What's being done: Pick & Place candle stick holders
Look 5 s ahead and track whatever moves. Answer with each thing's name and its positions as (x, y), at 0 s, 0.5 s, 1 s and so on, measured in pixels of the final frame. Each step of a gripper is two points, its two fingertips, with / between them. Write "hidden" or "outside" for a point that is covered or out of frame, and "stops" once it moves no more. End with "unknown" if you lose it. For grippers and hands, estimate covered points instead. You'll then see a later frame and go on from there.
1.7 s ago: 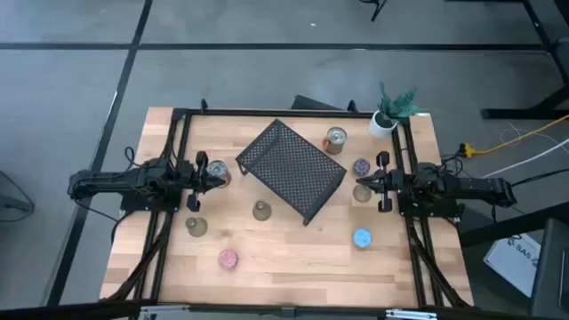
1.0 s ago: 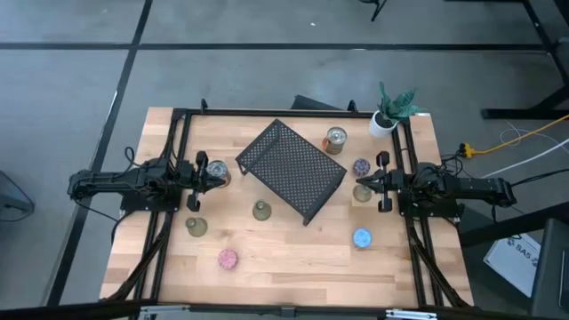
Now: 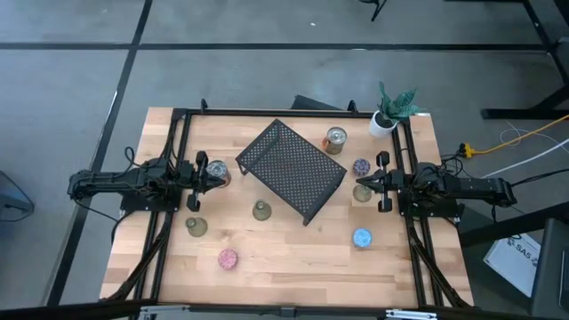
robot's right gripper: (357, 181)/(357, 180) (357, 181)/(357, 180) (357, 181)/(357, 180) (364, 168)/(364, 167) (385, 148)/(385, 148) (415, 129)/(415, 128) (436, 106)/(436, 106) (429, 96)/(429, 96) (405, 106)/(405, 105) (382, 117)/(382, 116) (366, 110)/(366, 110)

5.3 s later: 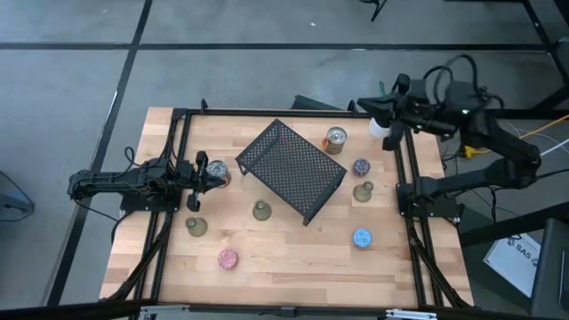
robot's right gripper: (357, 101)/(357, 100) (344, 96)/(344, 96) (344, 98)/(344, 98) (349, 104)/(350, 103) (344, 114)/(350, 107) (336, 121)/(347, 109) (339, 128)/(348, 112) (344, 131)/(350, 114) (340, 129)/(353, 116) (335, 125)/(353, 121) (332, 123)/(351, 121)

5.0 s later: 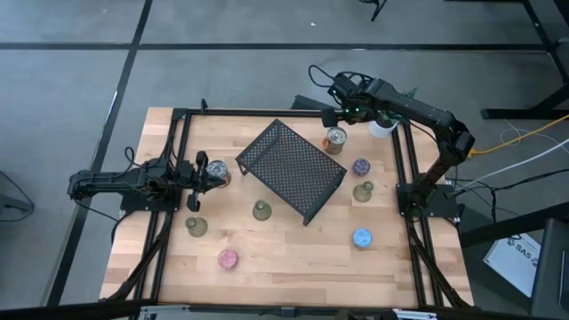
robot's right gripper: (332, 123)/(351, 121) (329, 129)/(349, 128) (328, 131)/(348, 129) (328, 132)/(348, 129) (327, 130)/(348, 127) (327, 131)/(348, 128) (327, 132)/(348, 130) (326, 130)/(347, 129) (327, 136)/(347, 134) stops

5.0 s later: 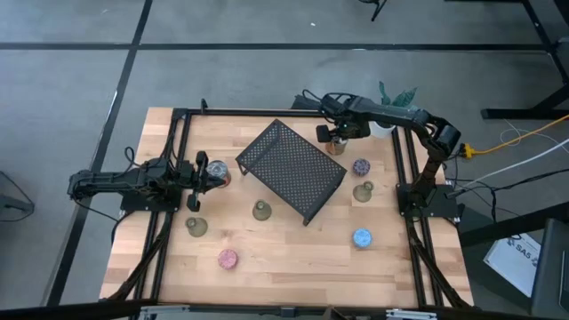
orange and silver can: (336, 142) (336, 142) (337, 141) (338, 134) (335, 125) (330, 121) (324, 121) (318, 123) (302, 125) (295, 129) (287, 132)
robot's right gripper: (328, 140)/(349, 137) (328, 139)/(348, 137) (329, 139)/(347, 137) (330, 130)/(349, 127) (328, 122)/(348, 117) (323, 119)/(340, 111) (319, 118)/(335, 108) (314, 121)/(328, 109) (303, 124)/(313, 110) (293, 131)/(303, 117) (285, 134)/(294, 119)

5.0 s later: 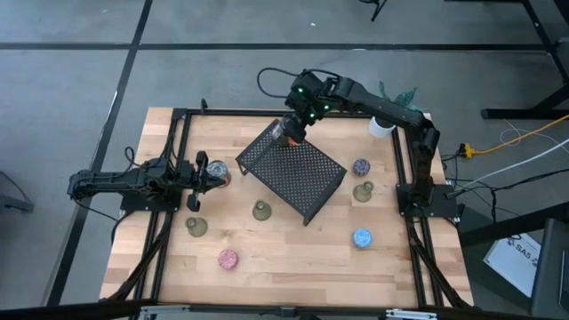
orange and silver can: (287, 132) (289, 132) (293, 137) (298, 141) (302, 146) (305, 150) stops
robot's right gripper: (285, 134)/(294, 119) (287, 133)/(296, 118) (291, 140)/(299, 124) (297, 147)/(303, 130) (305, 149)/(305, 129) (308, 160)/(306, 139) (308, 160)/(308, 140) (307, 160)/(307, 138) (306, 157)/(307, 134) (313, 152)/(317, 130) (326, 158)/(331, 144)

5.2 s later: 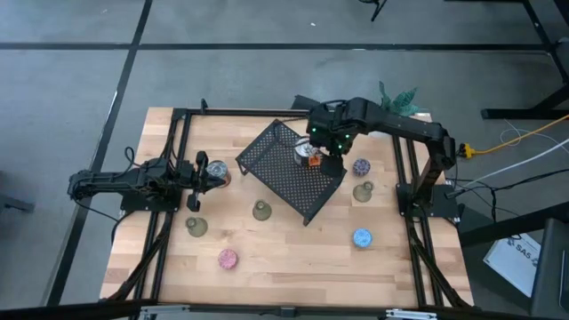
orange and silver can: (307, 152) (307, 152) (307, 152) (303, 151) (300, 151) (297, 150) (291, 145) (288, 142) (287, 143) (284, 139) (282, 134)
robot's right gripper: (329, 164)/(332, 153) (327, 162)/(328, 158) (325, 160)/(326, 159) (325, 160)/(325, 160) (319, 159)/(319, 159) (308, 154)/(308, 154) (301, 145)/(301, 145) (302, 162)/(302, 162) (293, 154)/(293, 154) (289, 145)/(289, 145) (288, 135)/(288, 135)

